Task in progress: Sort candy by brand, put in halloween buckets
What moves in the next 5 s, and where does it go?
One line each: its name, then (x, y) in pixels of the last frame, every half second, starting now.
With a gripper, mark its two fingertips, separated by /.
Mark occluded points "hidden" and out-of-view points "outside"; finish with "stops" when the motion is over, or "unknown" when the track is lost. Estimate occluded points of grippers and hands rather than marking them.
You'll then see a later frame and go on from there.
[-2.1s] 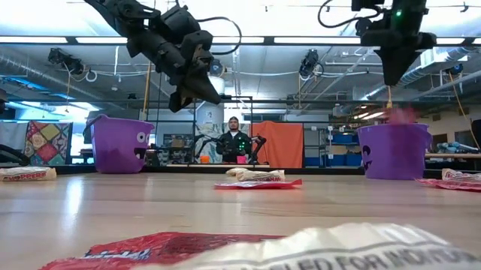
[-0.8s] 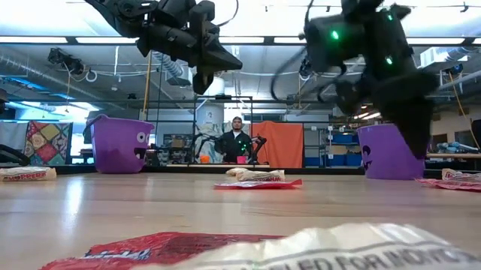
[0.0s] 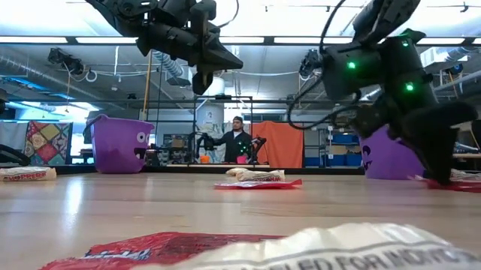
red candy packet: (450, 184) (368, 133) (371, 119) (374, 105) hidden hidden hidden hidden hidden hidden hidden
robot's left gripper: (242, 65)/(242, 64) (242, 67)/(243, 66) (240, 75)/(240, 75) (238, 82)/(238, 81) (238, 82)/(239, 79) (207, 114)/(209, 110) (178, 83)/(178, 82) (50, 69)/(49, 67) outside outside outside
robot's right gripper: (447, 182)/(444, 180) (358, 123)/(358, 123) (345, 83)/(345, 83) (368, 84)/(368, 84) (376, 92)/(381, 90) (317, 73)/(322, 77) (306, 68)/(309, 72) (298, 87)/(298, 93) (309, 104)/(309, 110) (312, 107)/(313, 113) (315, 104)/(316, 111)

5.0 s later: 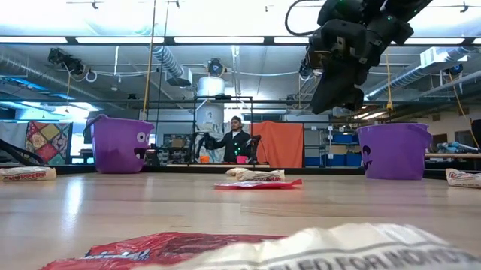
red candy packet: hidden hidden hidden (195, 97) (223, 77) (234, 79) (238, 75) (232, 170) (232, 170) (237, 169) (242, 168)
robot's left gripper: outside outside (70, 140)/(65, 138) (192, 104)/(193, 102) (221, 85)/(222, 83) (240, 76)/(242, 74) (236, 78)/(240, 74) (239, 74)/(243, 69) (229, 75)/(234, 69) (211, 62)/(215, 56) (210, 64)/(214, 58)
robot's right gripper: (315, 104)/(316, 111) (317, 101)/(318, 109) (308, 97)/(310, 104) (271, 52)/(273, 65) (240, 46)/(243, 66) (244, 72)/(245, 73) (260, 65)/(260, 66) (263, 58)/(267, 67) (252, 130)/(262, 139) (244, 163)/(252, 165) (254, 173)/(258, 173)

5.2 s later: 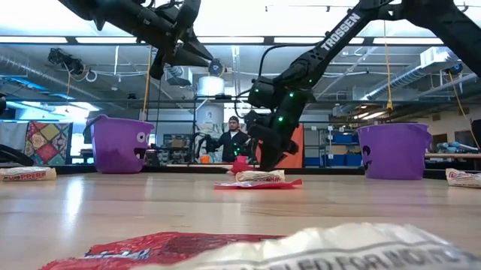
red candy packet: (243, 167) (260, 132) (294, 91) (324, 81) hidden hidden hidden hidden hidden hidden hidden
red candy packet: (259, 184) (259, 184) (259, 184) (259, 184) (259, 184) (259, 184) (260, 184) (263, 182) (272, 171) (282, 160) (281, 106)
cream Whoppers packet: (260, 176) (260, 176) (260, 176) (260, 176) (260, 176) (260, 176) (260, 176) (261, 176) (265, 177) (270, 177) (270, 177)
robot's left gripper: (209, 65)/(213, 59) (204, 75)/(209, 70) (208, 71)/(212, 66) (218, 83)/(221, 76) (229, 99)/(232, 94) (244, 134)/(250, 126) (246, 169)/(248, 160) (226, 183)/(224, 184) (228, 203)/(228, 205) (255, 145)/(255, 145) (271, 76)/(271, 76)
robot's right gripper: (263, 175)/(263, 175) (272, 138)/(272, 138) (308, 90)/(308, 90) (357, 81)/(357, 81) (403, 106)/(405, 105) (390, 93)/(398, 91) (368, 64)/(376, 67) (357, 66)/(365, 68) (351, 75)/(358, 77) (341, 68)/(347, 73) (292, 35)/(293, 47)

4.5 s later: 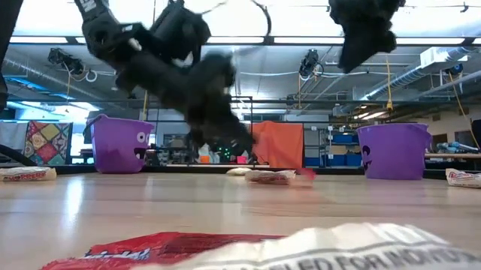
red candy packet: (282, 160) (281, 106) (276, 84) (288, 87) (304, 94) (321, 102) (368, 106) hidden hidden hidden hidden
robot's left gripper: (255, 145)/(255, 145) (271, 76)/(271, 76) (280, 53)/(280, 52) (278, 55)/(278, 54) (279, 48)/(279, 45) (272, 49)/(272, 33) (270, 62)/(271, 47) (269, 71)/(271, 57) (244, 90)/(248, 77) (214, 67)/(215, 54) (233, 61)/(235, 49)
robot's right gripper: (341, 68)/(347, 73) (292, 35)/(293, 47) (282, 61)/(285, 67) (280, 61)/(282, 64) (280, 61)/(280, 61) (311, 84)/(311, 84) (366, 91)/(366, 91) (376, 99)/(380, 96) (360, 99)/(367, 100) (309, 51)/(317, 64) outside

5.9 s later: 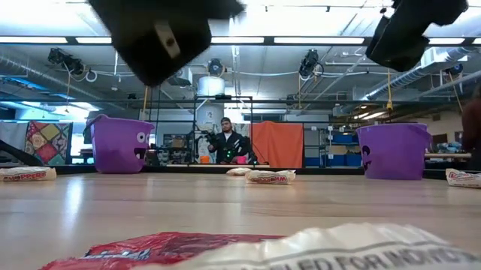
red candy packet: (165, 252) (165, 252) (248, 241) (329, 214) (321, 138) (313, 62) (310, 12) hidden hidden hidden (349, 95)
cream Whoppers packet: (338, 252) (338, 252) (350, 256) (364, 261) (371, 263) (378, 265) (382, 266) stops
robot's left gripper: (232, 14)/outside (190, 207)/(132, 202) (193, 202)/(149, 200) outside outside (284, 56)/(284, 56) (291, 21)/(291, 21) outside outside (302, 20)/outside (280, 47)/(290, 31)
robot's right gripper: (388, 38)/(375, 60) (410, 23)/(394, 50) (382, 32)/(372, 53) (382, 32)/(372, 53) (372, 34)/(365, 53) outside/(364, 29) outside/(368, 1) outside outside (359, 21)/(359, 21) (361, 73)/(361, 73)

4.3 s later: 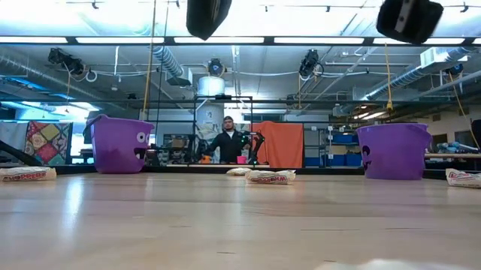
red candy packet: hidden (352, 92) (346, 101) (339, 97) (341, 77) (368, 81) (369, 87) (393, 104) hidden hidden hidden
robot's left gripper: outside (282, 46)/(293, 28) (284, 47)/(293, 33) (325, 47)/(329, 39) (310, 68)/(311, 64) (266, 80)/(266, 78) (234, 81)/(234, 80) (221, 94)/(221, 94) (218, 113)/(218, 110) (237, 119)/(241, 115) (238, 163)/(244, 161)
robot's right gripper: outside (361, 58)/(361, 58) (356, 76)/(356, 77) (346, 75)/(346, 75) (347, 58)/(347, 58) (372, 61)/(373, 61) (372, 68)/(372, 68) (394, 89)/(395, 89) (389, 90)/(399, 91) (374, 63)/(384, 67) (372, 61)/(381, 65)

